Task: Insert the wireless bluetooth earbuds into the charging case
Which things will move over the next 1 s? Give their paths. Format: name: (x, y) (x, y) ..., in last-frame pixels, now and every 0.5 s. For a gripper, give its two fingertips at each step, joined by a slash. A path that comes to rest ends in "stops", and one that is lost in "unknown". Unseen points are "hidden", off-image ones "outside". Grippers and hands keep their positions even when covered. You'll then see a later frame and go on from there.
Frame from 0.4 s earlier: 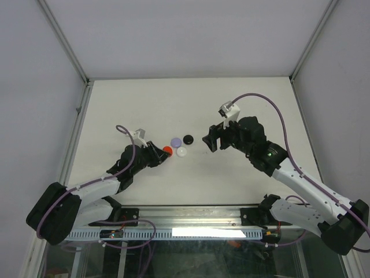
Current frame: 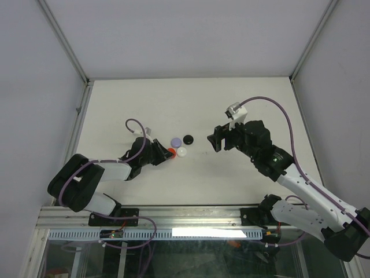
robot's left gripper: (170, 156)/(173, 154) (165, 154)/(174, 148) (139, 143)/(156, 137)
robot's right gripper: (208, 136)/(222, 129) (215, 134)/(231, 127) (229, 131)/(251, 127)

